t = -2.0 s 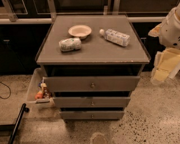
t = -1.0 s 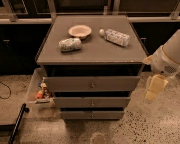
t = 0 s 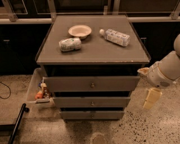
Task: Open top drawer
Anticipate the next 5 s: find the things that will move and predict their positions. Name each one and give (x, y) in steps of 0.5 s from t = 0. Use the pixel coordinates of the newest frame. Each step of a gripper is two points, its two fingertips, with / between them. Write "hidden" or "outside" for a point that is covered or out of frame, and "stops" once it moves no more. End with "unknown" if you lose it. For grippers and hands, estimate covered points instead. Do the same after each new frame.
robot gripper with yellow fingers: (138, 71)/(146, 109) (136, 69)/(144, 108) (134, 68)/(142, 106) (131, 68)/(141, 105) (129, 70)/(137, 105) (127, 72)/(134, 105) (123, 71)/(130, 103) (118, 70)/(125, 102) (113, 70)/(119, 101) (114, 70)/(120, 100) (114, 70)/(120, 100)

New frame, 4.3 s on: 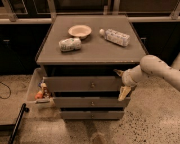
gray wooden drawer with knob: (92, 69) (92, 69) (92, 69) (92, 70) (92, 72) (92, 73) (92, 74) (92, 76) (92, 78) stops
robot gripper with yellow fingers: (114, 70)/(120, 100) (114, 70)/(120, 100) (114, 72)/(117, 96) (113, 75)/(114, 89) (113, 77)/(114, 88) (113, 79)/(114, 91) (114, 79)/(116, 94) (116, 81)/(117, 95) (118, 85)/(118, 96) (118, 87)/(119, 97) (118, 87)/(119, 98)

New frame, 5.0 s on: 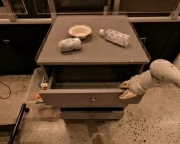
gray wooden drawer with knob: (92, 80) (92, 82) (92, 84) (92, 86) (92, 88) (92, 90) (92, 93) (92, 99) (92, 97) (92, 99) (92, 100)
robot gripper with yellow fingers: (118, 87)/(119, 98) (120, 90)/(121, 100) (121, 93)/(123, 103) (122, 94)/(124, 105) (123, 96)/(125, 107) (125, 99)/(127, 111) (129, 103)/(131, 119) (131, 110)/(134, 123) (131, 108)/(133, 120) (131, 110)/(135, 126) (131, 104)/(142, 134)

